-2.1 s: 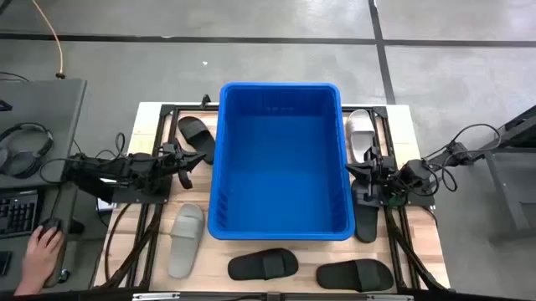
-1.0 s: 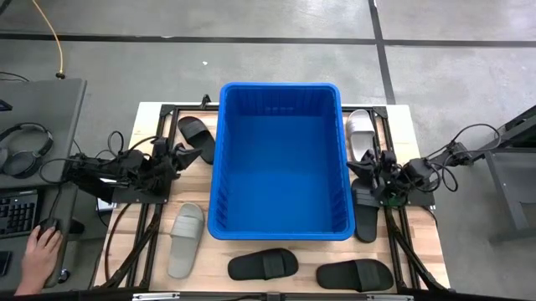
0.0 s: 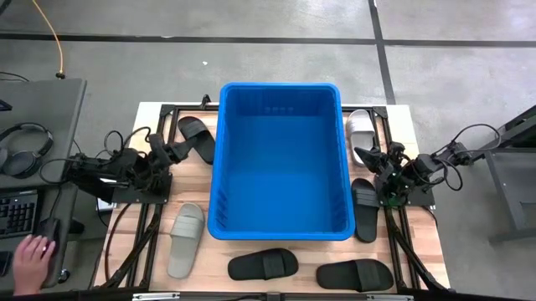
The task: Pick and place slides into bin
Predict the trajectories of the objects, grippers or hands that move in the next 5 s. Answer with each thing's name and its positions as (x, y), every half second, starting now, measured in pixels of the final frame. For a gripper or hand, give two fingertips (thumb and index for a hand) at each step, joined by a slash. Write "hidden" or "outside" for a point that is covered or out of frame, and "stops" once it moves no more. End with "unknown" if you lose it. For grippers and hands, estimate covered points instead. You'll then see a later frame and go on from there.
human hand: (16, 253)/(30, 235) (7, 257)/(18, 242) (0, 261)/(8, 248) outside outside outside outside outside outside outside outside
robot's left gripper: (196, 139)/(196, 139) (181, 129)/(181, 129) (183, 121)/(183, 121) (189, 135)/(189, 136) (151, 96)/(151, 97) (157, 66)/(158, 69) (181, 113)/(182, 115) (185, 136)/(186, 139) (187, 156)/(188, 159) (197, 150)/(199, 153) (199, 136)/(200, 138)
robot's right gripper: (354, 148)/(354, 148) (353, 148)/(353, 148) (353, 147)/(353, 147) (350, 150)/(350, 150) (350, 149)/(350, 149) (349, 151)/(349, 151) (347, 155)/(347, 155) stops

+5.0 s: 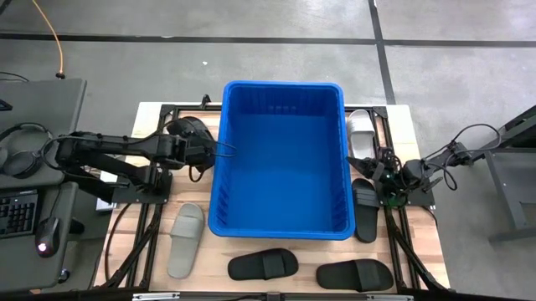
robot's left gripper: (199, 136)/(200, 138) (208, 140)/(209, 142) (206, 137)/(208, 139) (203, 144)/(205, 145) (202, 152)/(204, 154) (197, 151)/(199, 153) (182, 156)/(184, 158) (175, 161)/(177, 162) (179, 145)/(181, 146) (176, 146)/(178, 147) (175, 147)/(177, 149)

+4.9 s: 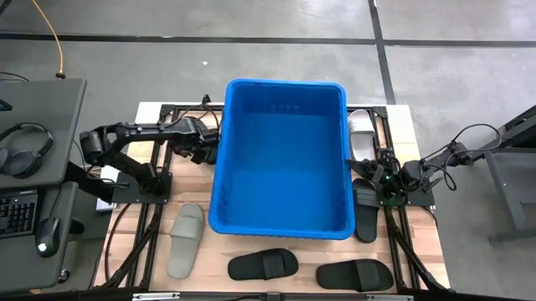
robot's left gripper: (175, 148)/(177, 149) (175, 148)/(177, 149) (178, 143)/(180, 143) (191, 136)/(194, 134) (189, 135)/(202, 129) (186, 143)/(200, 141) (176, 136)/(189, 139) (181, 143)/(192, 145) (187, 138)/(198, 137) (194, 139)/(202, 131) (190, 141)/(194, 130)

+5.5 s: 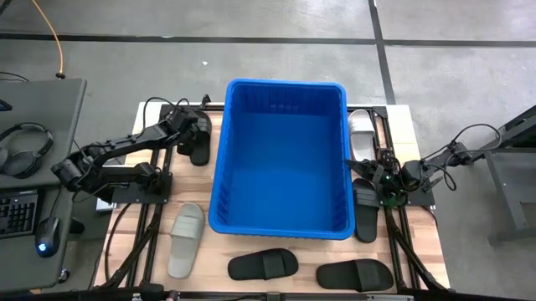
black slide sandal: (199, 138) (199, 138) (205, 137) (190, 155) (180, 166) (184, 164) (190, 161) (195, 141) (200, 122) (210, 104) (244, 101)
robot's left gripper: (195, 132)/(196, 121) (201, 128)/(201, 124) (207, 124)/(207, 123) (194, 142)/(195, 142) (186, 151)/(186, 151) (193, 148)/(193, 148) (198, 151)/(198, 151) (198, 135)/(198, 135) (189, 111)/(189, 111) (198, 94)/(198, 94) (252, 102)/(252, 102)

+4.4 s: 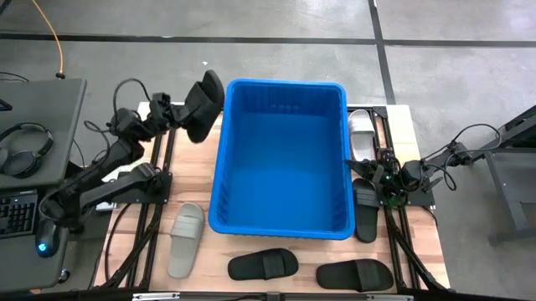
black slide sandal: (204, 106) (234, 93) (283, 132) (281, 139) (278, 138) stops
robot's left gripper: (199, 103)/(199, 103) (238, 96)/(238, 96) (290, 136)/(290, 136) (296, 144)/(296, 144) (287, 141)/(287, 141) (290, 127)/(290, 127) (286, 136)/(286, 136) (281, 132)/(284, 132) (279, 135)/(284, 135) (274, 129)/(282, 130) (266, 127)/(276, 132)

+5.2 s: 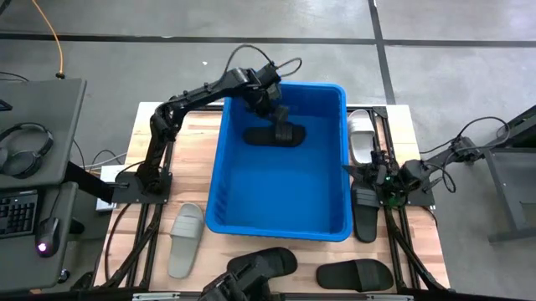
robot's left gripper: (273, 119)/(282, 124) (280, 72)/(287, 80) (257, 78)/(257, 97) (274, 109)/(274, 130) (227, 110)/(230, 125) (200, 108)/(202, 121) (198, 110)/(202, 123) (198, 110)/(201, 123) (199, 110)/(202, 123) (204, 112)/(209, 124) (204, 112)/(208, 123)
robot's right gripper: (342, 166)/(342, 166) (359, 154)/(359, 154) (358, 148)/(358, 148) (352, 143)/(352, 143) (349, 146)/(349, 146) (348, 146)/(348, 146) (340, 170)/(340, 170) (334, 198)/(334, 198) (339, 242)/(339, 242) (342, 275)/(342, 275) (352, 268)/(352, 268)

